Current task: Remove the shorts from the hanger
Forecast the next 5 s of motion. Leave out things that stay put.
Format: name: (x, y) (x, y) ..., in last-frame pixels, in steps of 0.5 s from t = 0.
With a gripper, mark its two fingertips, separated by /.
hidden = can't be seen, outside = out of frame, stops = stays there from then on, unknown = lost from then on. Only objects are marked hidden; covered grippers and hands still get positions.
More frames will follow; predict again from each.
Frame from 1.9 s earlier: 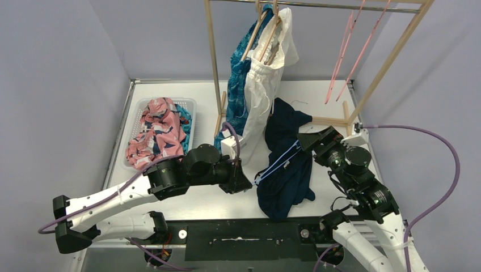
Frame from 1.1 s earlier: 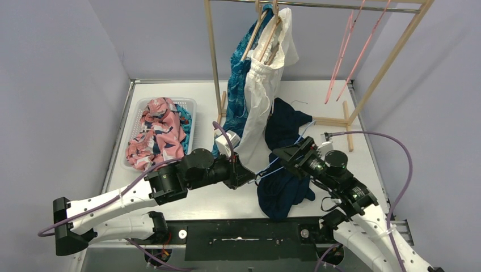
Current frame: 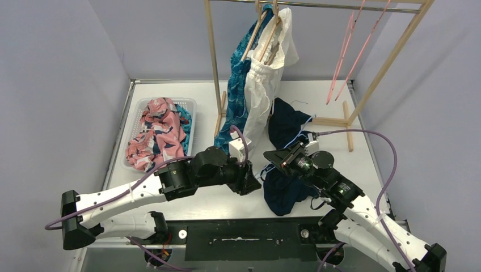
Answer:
light blue wire hanger: (286, 150) (280, 147) (273, 136) (275, 113) (291, 82) (307, 56) (317, 44) (326, 44) stops
robot's left gripper: (254, 179)/(259, 184) (248, 175)/(248, 175) (237, 170)/(237, 170) (248, 153)/(248, 153) (264, 123)/(264, 123) (282, 102)/(282, 102) (293, 79)/(293, 79) (296, 88)/(301, 91) (284, 103)/(302, 114) (260, 123)/(276, 137) (266, 157)/(279, 170)
robot's right gripper: (265, 153)/(265, 153) (263, 144)/(268, 149) (301, 142)/(311, 152) (306, 154)/(318, 165) (306, 157)/(318, 169) (307, 157)/(318, 170) (306, 158)/(317, 171) (306, 158)/(317, 171) (307, 160)/(320, 174) (305, 163)/(318, 177) (310, 168)/(321, 185)

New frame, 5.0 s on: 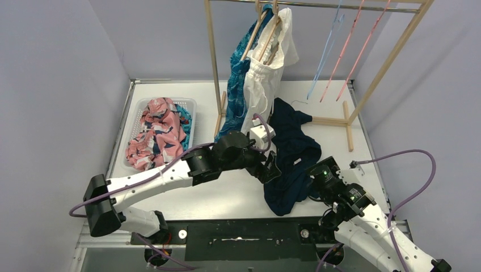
navy shorts: (291, 158) (291, 158) (291, 158) (292, 158) (290, 158) (272, 163) (260, 177) (264, 192) (269, 192) (268, 193) (244, 189)
robot's left gripper: (267, 158)/(279, 171) (271, 165)/(285, 176) (281, 157)/(292, 163) (288, 165)/(298, 173) (293, 172)/(294, 173) (272, 162)/(273, 163) (261, 159)/(262, 161) (263, 175)/(273, 186) (268, 183)/(277, 192) (272, 190)/(273, 191) (231, 161)/(234, 162)
robot's right gripper: (310, 168)/(321, 186) (318, 168)/(326, 187) (324, 168)/(331, 187) (327, 169)/(332, 188) (327, 169)/(332, 188) (328, 169)/(332, 189) (325, 167)/(330, 186) (322, 168)/(327, 188) (321, 168)/(326, 187) (317, 168)/(322, 187) (313, 168)/(319, 187)

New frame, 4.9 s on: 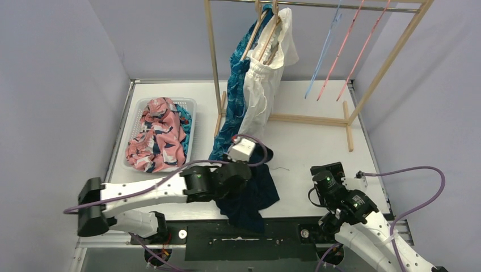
navy shorts: (246, 189) (231, 189) (232, 194) (234, 196) (223, 182) (183, 139) (142, 96) (149, 117) (159, 139) stops
robot's left gripper: (238, 166)/(240, 167) (234, 171)/(235, 172) (230, 183)/(246, 195) (247, 190)/(251, 192) (229, 185)/(233, 187) (174, 136)/(179, 136) (122, 76)/(128, 76) (159, 132)/(163, 132) (154, 138)/(166, 136) (149, 115)/(160, 112) (166, 134)/(175, 130)
robot's right gripper: (313, 168)/(319, 187) (307, 165)/(315, 184) (307, 164)/(314, 182) (307, 163)/(314, 182) (308, 165)/(315, 183) (311, 165)/(317, 184) (312, 165)/(319, 183) (313, 166)/(320, 184) (314, 163)/(324, 180) (315, 158)/(326, 175) (315, 148)/(328, 165)

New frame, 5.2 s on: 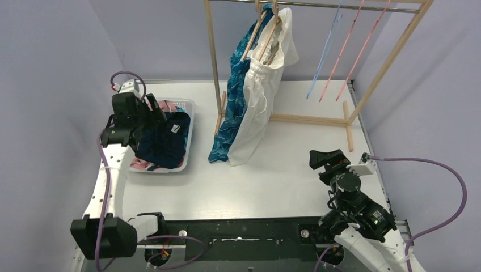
robot's left gripper: (147, 120)/(162, 114) (128, 146)/(142, 135) (139, 136)/(141, 133) (161, 118)/(161, 118) (168, 132)/(170, 131) (151, 141)/(164, 136) (145, 136)/(160, 131) (170, 132)/(182, 130) (211, 123)/(221, 129) (232, 117)/(243, 122) (244, 99)/(255, 104)
robot's right gripper: (312, 151)/(325, 164) (308, 161)/(319, 174) (302, 161)/(314, 176) (297, 161)/(309, 176) (290, 160)/(302, 174) (286, 157)/(298, 169) (274, 153)/(287, 163) (263, 161)/(278, 167) (266, 159)/(281, 167) (271, 158)/(286, 168) (274, 158)/(289, 169)

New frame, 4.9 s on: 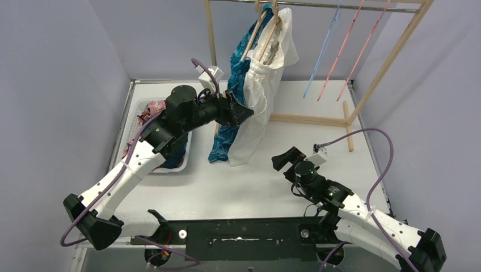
white shorts: (262, 86) (265, 85) (270, 85) (273, 87) (276, 86) (279, 84) (281, 83) (279, 89) (274, 101) (268, 112) (263, 133)
wooden hanger: (271, 36) (274, 36) (278, 36) (278, 36) (280, 35) (282, 34) (285, 33) (282, 42) (275, 58) (269, 73) (264, 104)
robot's left gripper: (240, 105)/(252, 110) (248, 81)/(261, 87) (262, 83)/(274, 90) (266, 72)/(283, 79) (268, 75)/(288, 84) (267, 68)/(282, 73) (274, 68)/(275, 68) (276, 70)/(278, 70) (273, 76)/(274, 76) (260, 101)/(261, 102) (241, 141)/(242, 142)
robot's right gripper: (274, 158)/(289, 168) (276, 161)/(290, 173) (278, 166)/(291, 179) (280, 165)/(294, 178) (282, 165)/(296, 177) (287, 165)/(299, 178) (290, 166)/(302, 179) (292, 167)/(303, 181) (291, 167)/(303, 182) (290, 165)/(302, 179) (297, 154)/(309, 164)

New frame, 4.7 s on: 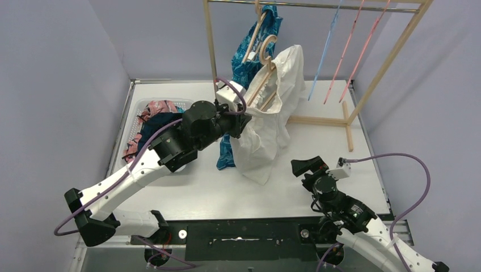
white shorts: (266, 116) (262, 143) (261, 167) (263, 183) (260, 180) (258, 189) (257, 194) (256, 196) (257, 197) stops
wooden hanger: (266, 80) (263, 120) (266, 148) (274, 162) (281, 154) (283, 165) (282, 172) (281, 174) (284, 173) (290, 170) (283, 171)
robot's left gripper: (249, 114)/(250, 115) (237, 154)/(238, 155) (238, 180)/(238, 181) (238, 183)/(239, 185) (242, 163)/(242, 164) (237, 157)/(247, 169) (233, 148)/(247, 158) (238, 158)/(240, 159) (234, 157)/(234, 157) (223, 162)/(230, 165) (214, 156)/(230, 163)
robot's right gripper: (293, 161)/(305, 173) (299, 152)/(311, 159) (279, 152)/(298, 146) (270, 149)/(273, 146) (282, 137)/(284, 135) (285, 155)/(287, 155) (281, 157)/(284, 157) (276, 162)/(278, 161) (285, 162)/(288, 162) (297, 159)/(299, 160) (288, 160)/(290, 160)

